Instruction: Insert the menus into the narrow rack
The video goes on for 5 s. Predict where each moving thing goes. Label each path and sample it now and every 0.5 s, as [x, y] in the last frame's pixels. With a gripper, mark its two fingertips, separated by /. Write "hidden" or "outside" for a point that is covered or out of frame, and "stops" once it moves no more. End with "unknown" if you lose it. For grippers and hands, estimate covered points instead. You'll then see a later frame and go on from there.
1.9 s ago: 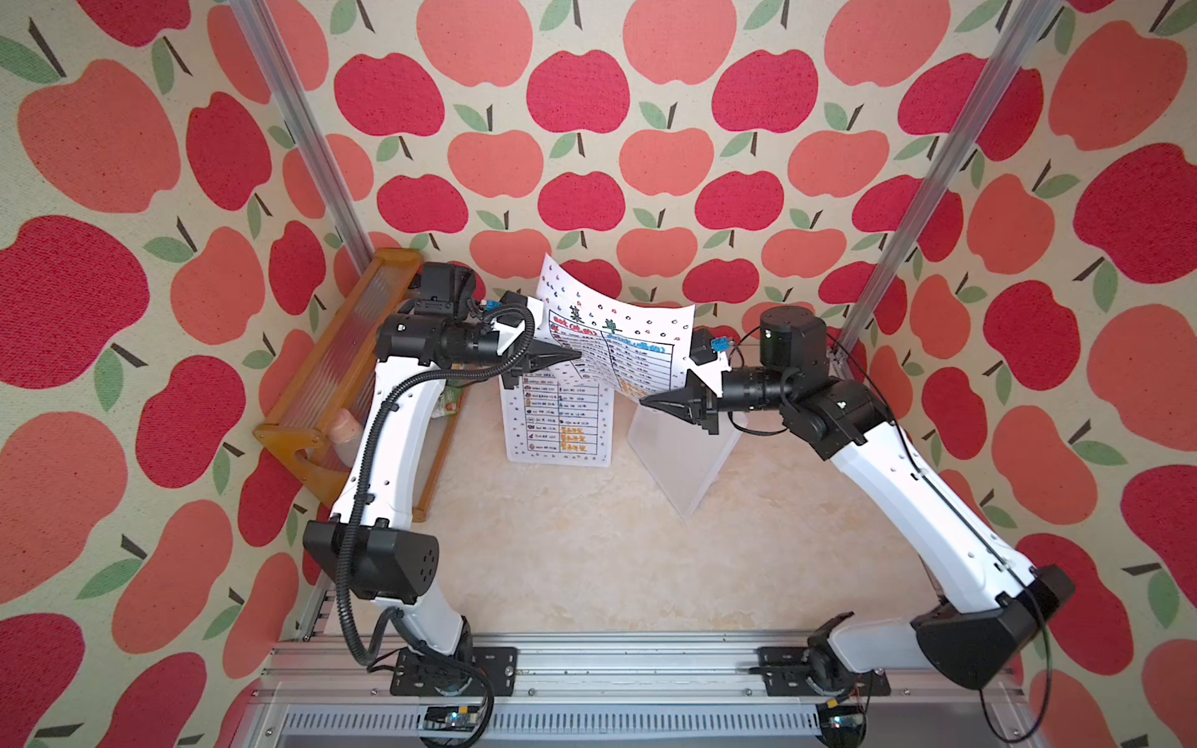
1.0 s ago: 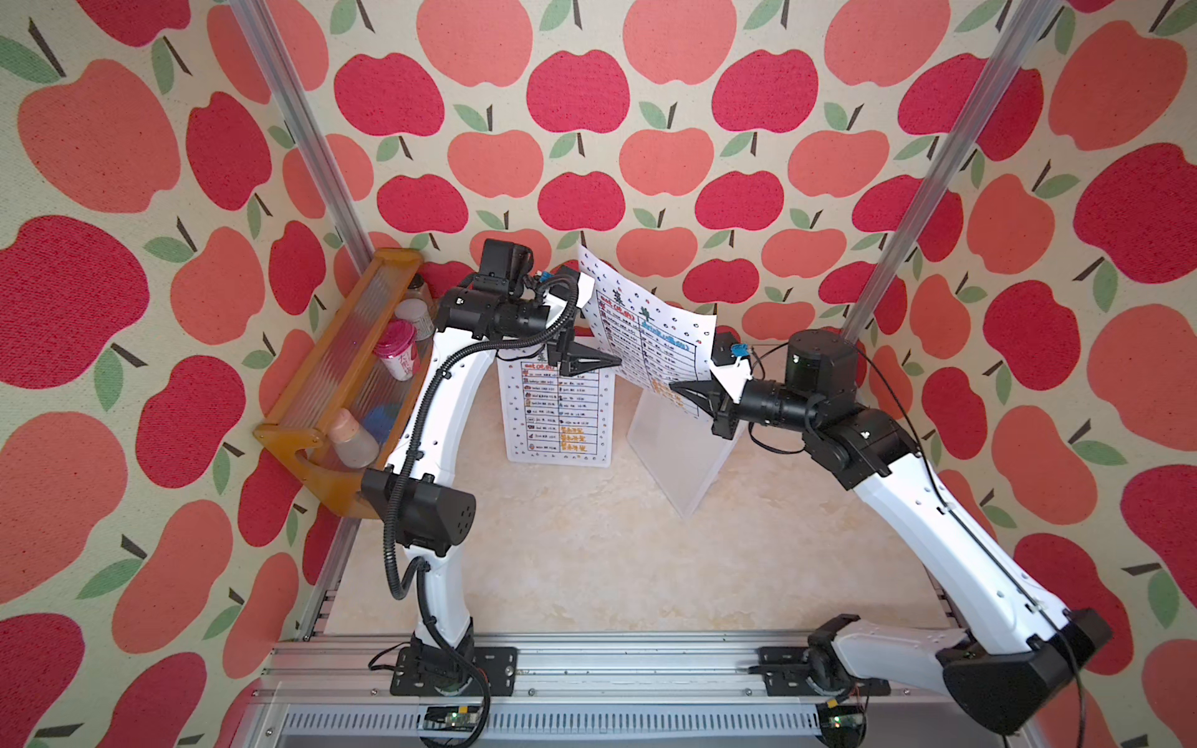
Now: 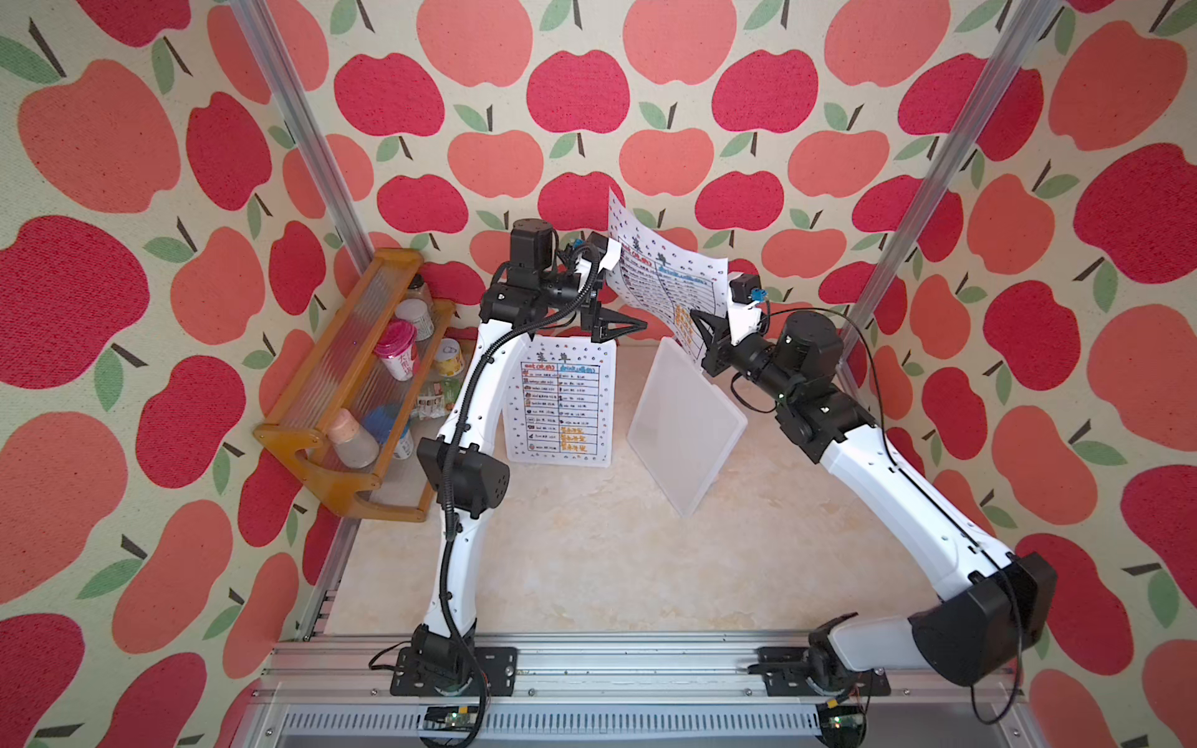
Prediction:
handwritten paper menu: [666, 284] [687, 276] [692, 272] [702, 267] [710, 263] [717, 260] [721, 264] [722, 273] [726, 267] stops
robot's left gripper: [650, 277]/[646, 323] [665, 271]/[665, 317] [664, 268]/[666, 314] [663, 272]/[665, 317] [668, 274]/[670, 320] stops
robot's right gripper: [692, 312]/[692, 311] [709, 301]/[710, 301] [707, 303]/[708, 303] [705, 310]/[706, 310] [712, 314]/[713, 314] [719, 316]/[720, 316] [727, 307]/[728, 307] [730, 312]/[731, 313] stops

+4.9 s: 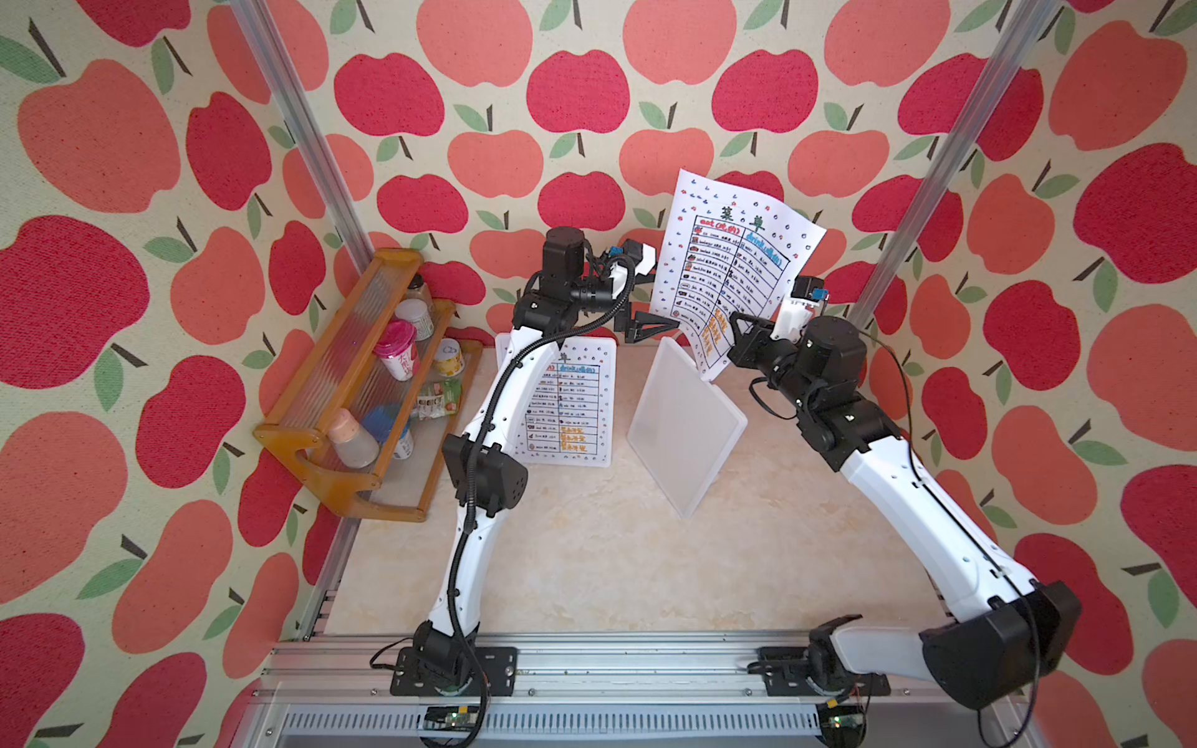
handwritten paper menu: [733, 266] [735, 267] [738, 269] [737, 271] [735, 271] [737, 269] [733, 267] [736, 264] [742, 265] [750, 272] [760, 282]

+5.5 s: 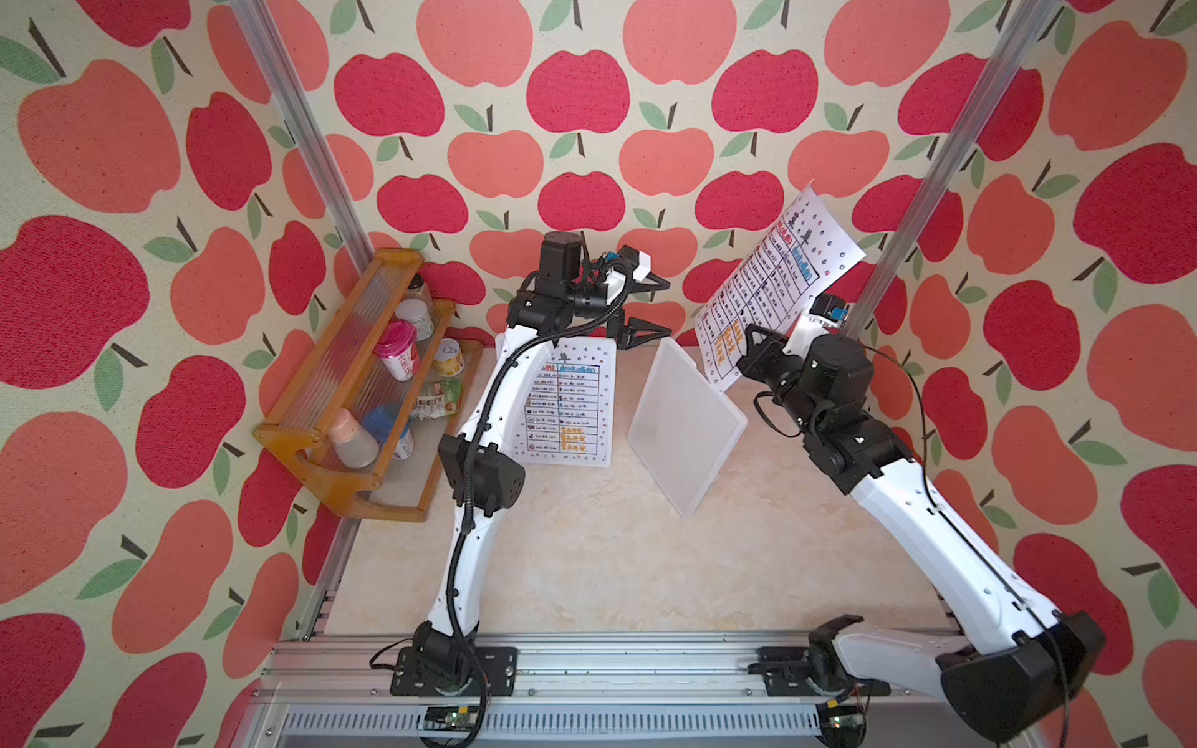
robot's right gripper: [749, 327]/[750, 327] [745, 336]/[746, 337] [741, 344]/[741, 344] [737, 350]/[738, 351] [736, 344]/[737, 344] [732, 339]/[733, 339] [732, 335]/[733, 336] [730, 332]/[731, 333] [732, 332]/[732, 332] [736, 335]/[737, 336] [739, 341]/[740, 341]

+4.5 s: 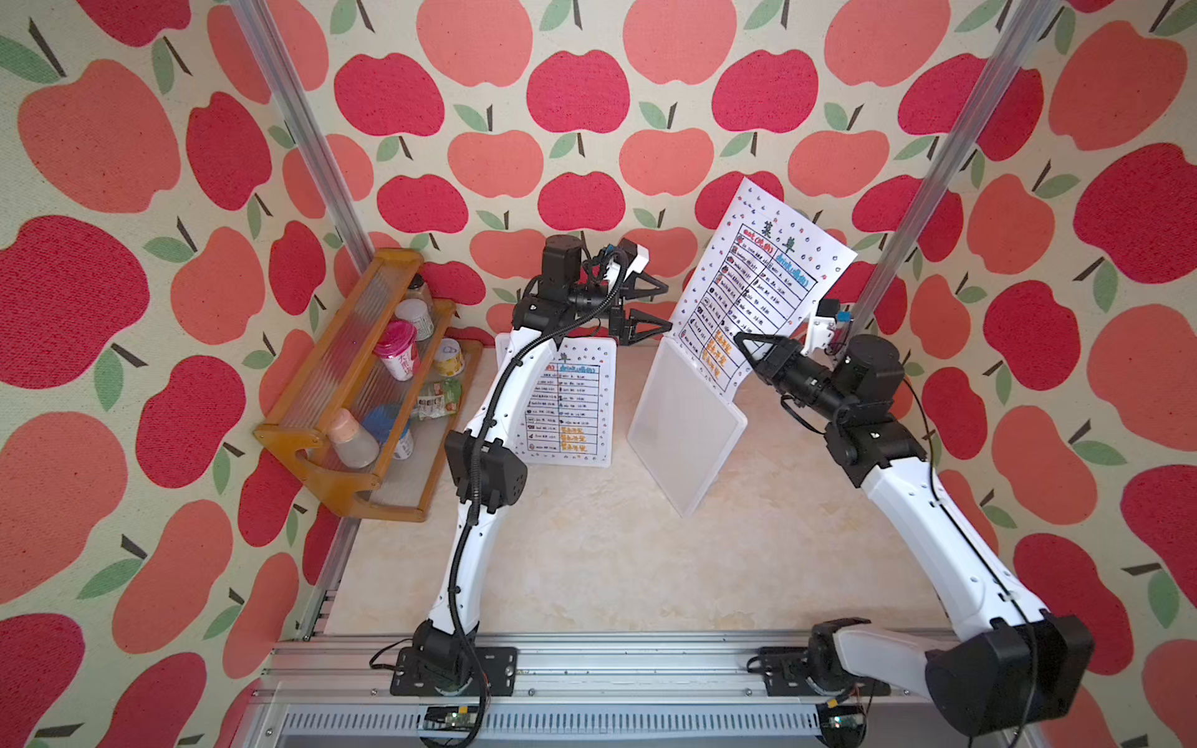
handwritten paper menu: [757, 286] [761, 290] [767, 294] [771, 299] [769, 309] [772, 316] [770, 314] [768, 313] [765, 309] stops
robot's left gripper: [667, 289]/[671, 324] [668, 292]/[672, 327] [670, 292]/[674, 328] [675, 294]/[678, 330] [679, 299]/[682, 335] [690, 307]/[692, 344] [690, 316]/[691, 343] [690, 314]/[690, 344] [701, 307]/[701, 340] [707, 302]/[705, 338] [714, 296]/[712, 337]
robot's right gripper: [737, 336]/[737, 336] [739, 341]/[740, 341] [746, 344]/[746, 345] [751, 354]/[752, 354] [754, 359]/[754, 360] [757, 361]/[757, 361] [756, 358]/[756, 358] stops

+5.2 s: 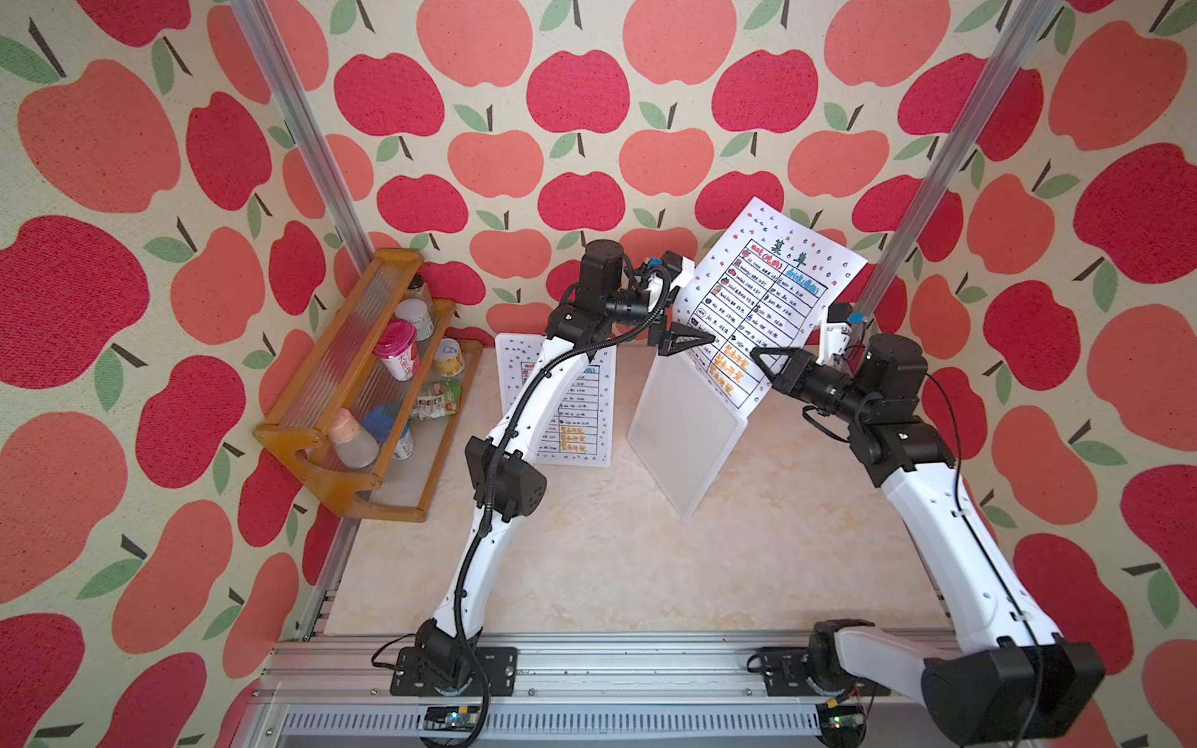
handwritten paper menu: [763, 303] [765, 307] [765, 309] [765, 314] [763, 315] [759, 312] [758, 311] [754, 313] [748, 316] stops
robot's left gripper: [715, 296]/[715, 337] [715, 293]/[716, 336] [716, 292]/[716, 336] [713, 294]/[715, 337] [703, 291]/[705, 334] [701, 293]/[704, 334] [701, 291]/[704, 333] [699, 291]/[702, 333] [689, 298]/[692, 338] stops

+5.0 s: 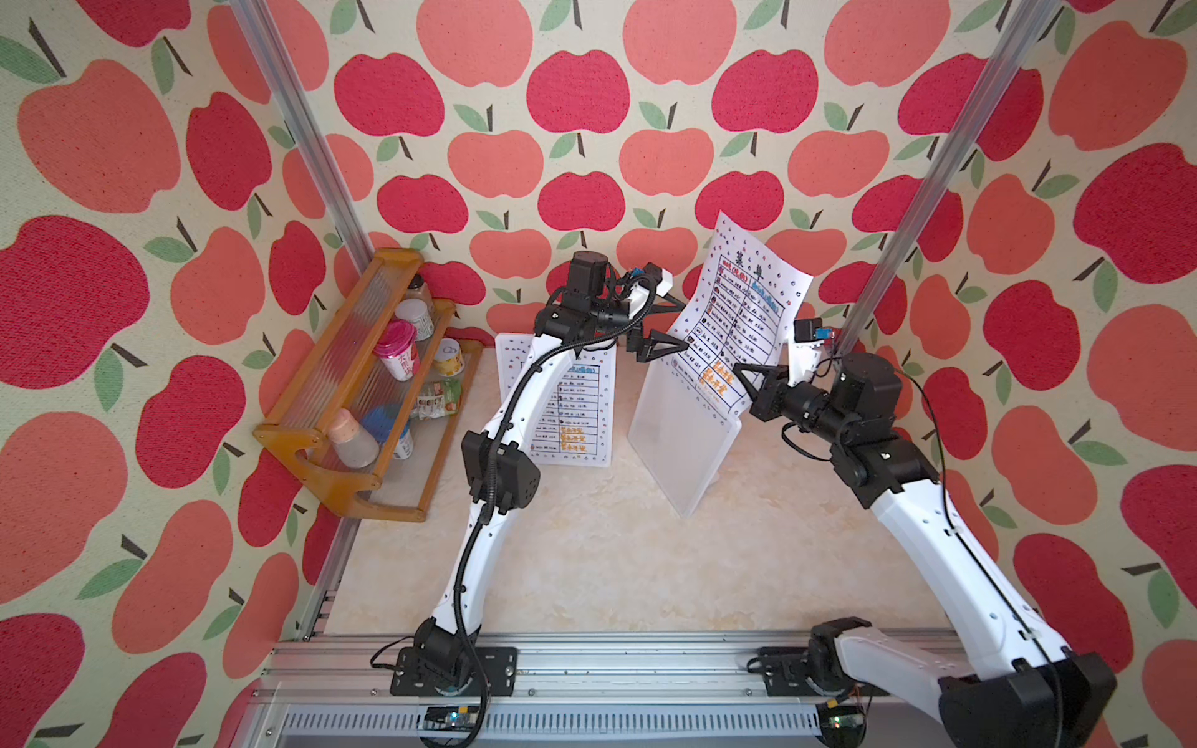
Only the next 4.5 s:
handwritten paper menu: [741, 318] [739, 314] [737, 333] [738, 330] [738, 327] [739, 331] [741, 333] [741, 331] [737, 342] [735, 347]

